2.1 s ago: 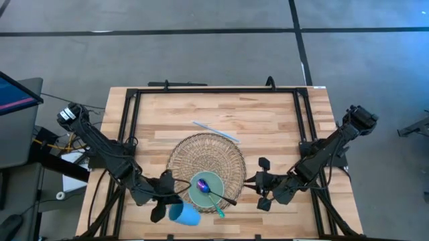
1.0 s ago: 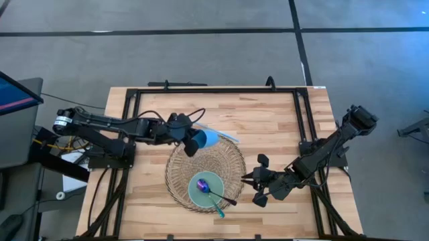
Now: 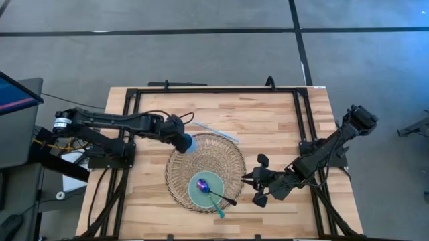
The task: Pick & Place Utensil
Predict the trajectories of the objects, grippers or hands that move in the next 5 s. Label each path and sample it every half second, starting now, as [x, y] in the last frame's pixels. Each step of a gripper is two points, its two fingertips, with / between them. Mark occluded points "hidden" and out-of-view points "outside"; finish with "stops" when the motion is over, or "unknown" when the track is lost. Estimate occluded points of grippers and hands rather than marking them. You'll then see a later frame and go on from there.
robot's right gripper: [241, 181]/[242, 178] [241, 181]/[242, 178] [241, 181]/[242, 178] [241, 180]/[242, 178] [241, 181]/[242, 178] [241, 181]/[242, 178] [241, 181]/[242, 178] [241, 180]/[242, 178] [235, 160]/[236, 158] [234, 143]/[236, 139] [237, 142]/[239, 138]

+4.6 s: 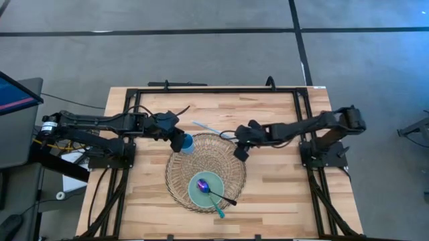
light blue straw: [217, 131] [217, 131] [216, 132] [214, 134] [210, 136] [207, 141] [208, 143] [209, 146] [210, 151] stops
robot's left gripper: [184, 132]/[187, 135] [185, 132]/[187, 135] [185, 132]/[187, 135] [193, 132]/[194, 135] [206, 149]/[206, 154] [215, 146]/[214, 150] [214, 143]/[214, 148] [215, 145]/[215, 150] [215, 149]/[215, 153] stops
robot's right gripper: [235, 143]/[237, 139] [237, 142]/[239, 138] [238, 142]/[238, 141] [238, 143]/[238, 143] [237, 148]/[237, 147] [236, 154]/[236, 154] [236, 155]/[236, 155] [236, 158]/[236, 158] stops

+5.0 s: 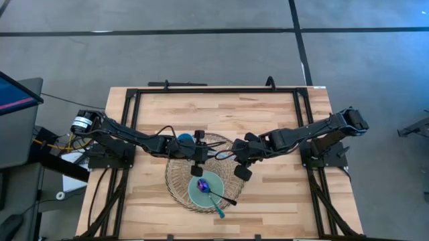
light blue straw: [210, 154] [211, 157] [209, 162] [206, 167] [201, 172] [191, 167] [185, 159] [176, 148] [179, 140] [190, 139] [201, 137]
robot's left gripper: [216, 151]/[216, 155] [216, 155]/[216, 155] [215, 162]/[215, 163] [212, 167]/[212, 167] [208, 173]/[208, 173] [193, 169]/[193, 169] [190, 160]/[190, 160] [178, 148]/[178, 148] [182, 143]/[182, 143] [206, 140]/[206, 140] [207, 138]/[207, 138]
robot's right gripper: [235, 160]/[235, 160] [235, 160]/[235, 160] [234, 162]/[235, 158] [237, 170]/[238, 166] [242, 179]/[243, 174] [242, 180]/[243, 175] [242, 180]/[243, 175] [242, 180]/[242, 175] [239, 176]/[240, 172] [234, 174]/[235, 170] [228, 156]/[230, 152]

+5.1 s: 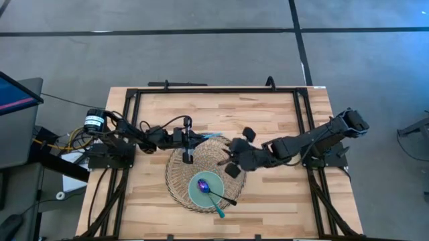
light blue straw: [204, 137] [204, 137] [203, 137] [201, 136] [199, 136] [196, 140] [192, 145] stops
robot's left gripper: [208, 138]/[208, 138] [208, 138]/[208, 139] [208, 138]/[208, 139] [208, 136]/[208, 137] [208, 132]/[208, 136] [208, 137]/[208, 141] [194, 132]/[194, 137] [185, 138]/[185, 142] [166, 134]/[165, 138] [168, 140]/[168, 144] [168, 141]/[168, 145]
robot's right gripper: [224, 150]/[226, 146] [214, 134]/[214, 133] [211, 131]/[211, 130] [211, 131]/[211, 131] [211, 129]/[211, 129] [211, 137]/[211, 137] [218, 144]/[218, 144] [243, 150]/[243, 150] [259, 158]/[259, 158] [259, 156]/[259, 156] [261, 153]/[261, 153]

